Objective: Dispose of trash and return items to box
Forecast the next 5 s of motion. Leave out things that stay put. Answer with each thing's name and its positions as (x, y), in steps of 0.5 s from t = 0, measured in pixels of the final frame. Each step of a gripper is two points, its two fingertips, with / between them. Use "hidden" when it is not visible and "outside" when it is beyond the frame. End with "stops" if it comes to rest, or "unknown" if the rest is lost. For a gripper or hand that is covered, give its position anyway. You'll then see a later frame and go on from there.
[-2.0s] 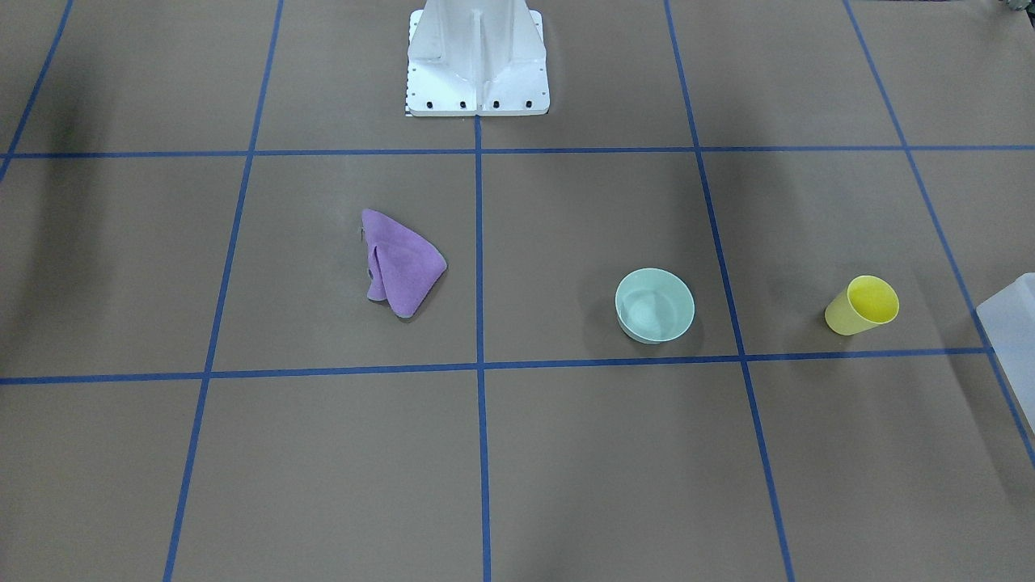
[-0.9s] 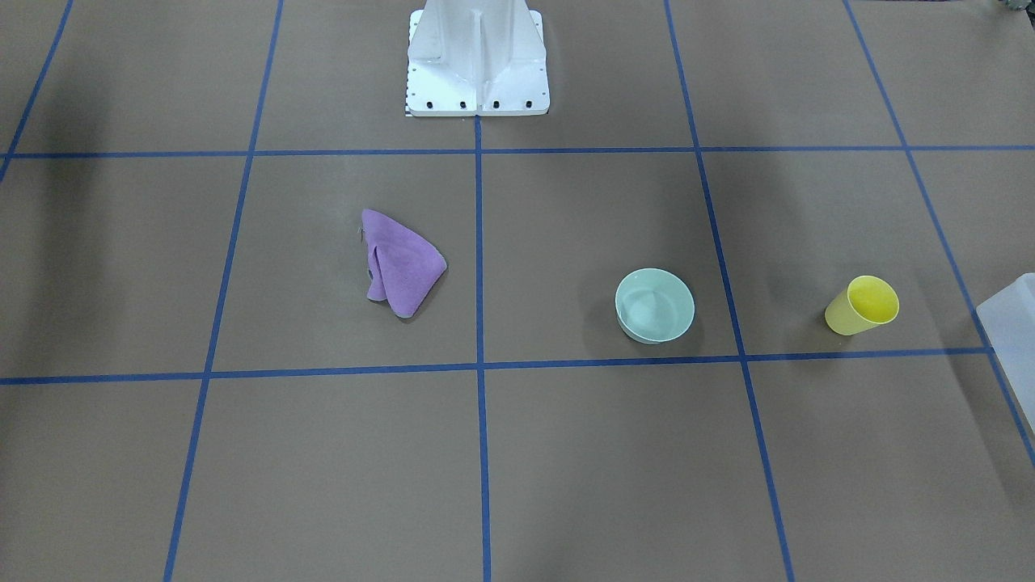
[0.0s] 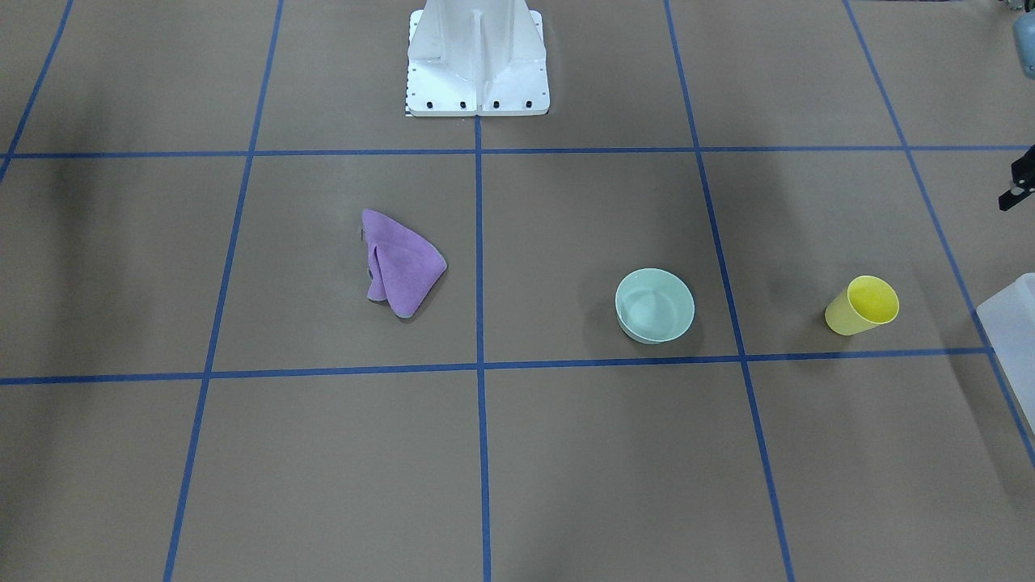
yellow cup: (862, 306) (862, 306) (862, 306) (862, 306) (864, 305) (932, 301) (998, 297) hidden hidden hidden hidden
robot's left gripper: outside/(999, 207) (1033, 248)/(971, 236) (965, 292)/(908, 285) (934, 310)/(880, 304) (896, 309)/(872, 306) (895, 305)/(894, 305) outside outside outside outside outside
robot's right gripper: outside outside (20, 230)/outside (25, 231)/outside (26, 231)/outside (25, 231)/outside (31, 231)/outside stops

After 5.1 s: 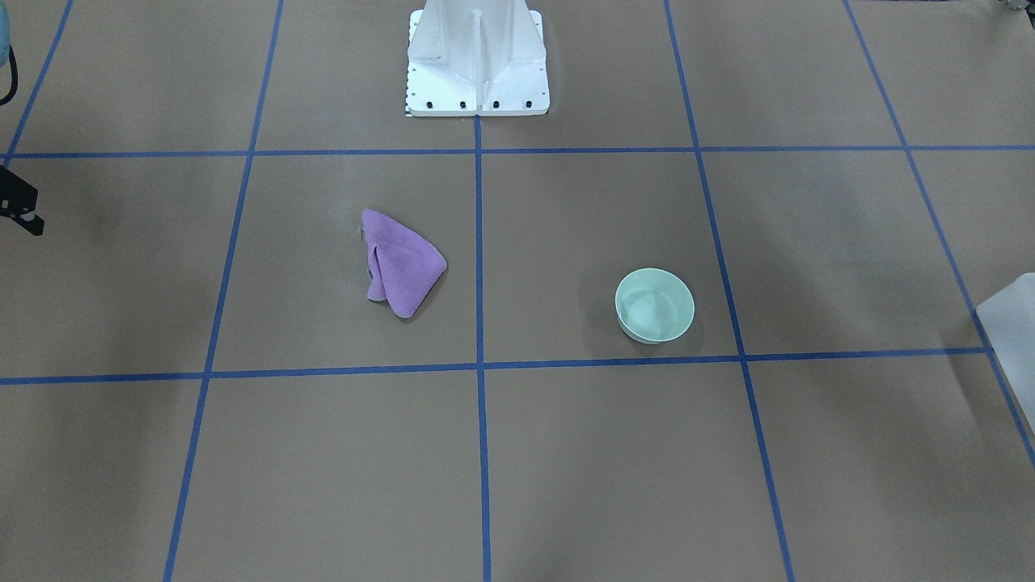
mint green bowl: (655, 306) (655, 306) (655, 306) (655, 306) (655, 306) (655, 306) (679, 310) (712, 315) hidden hidden hidden
robot's left gripper: outside outside outside (909, 292)/(847, 278) (771, 291)/(717, 279) (716, 310)/(670, 302) (685, 310)/(682, 309) (781, 322)/(780, 322) (1016, 336)/(1015, 336) outside outside

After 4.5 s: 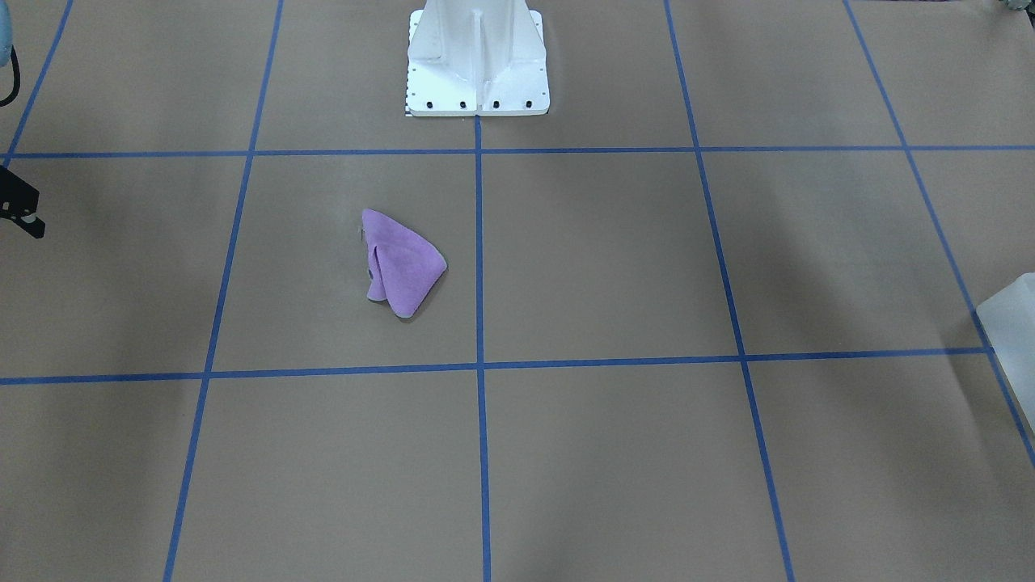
purple cloth: (401, 264) (401, 264) (401, 264) (401, 264) (401, 264) (401, 264) (401, 264) (401, 264) (401, 265) (400, 268) (357, 271)
robot's right gripper: (41, 234)/outside (40, 235)/outside (39, 235)/outside (39, 234)/outside (70, 229)/outside (202, 228)/(131, 232) (304, 216)/(239, 217) (373, 232)/(314, 229) (386, 242)/(340, 239) (391, 250)/(356, 248) (366, 257)/(364, 256)

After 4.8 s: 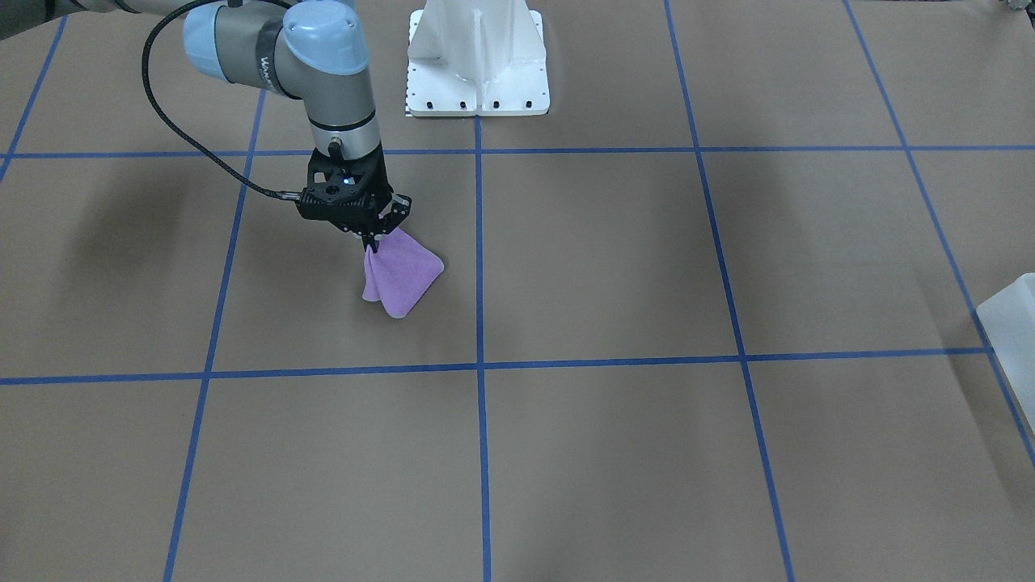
purple cloth: (399, 270) (276, 274) (153, 277) hidden hidden hidden hidden hidden hidden hidden hidden
robot's right gripper: (373, 253)/(371, 253) (326, 270)/(324, 270) (170, 266)/(167, 266) outside outside outside outside outside outside outside outside

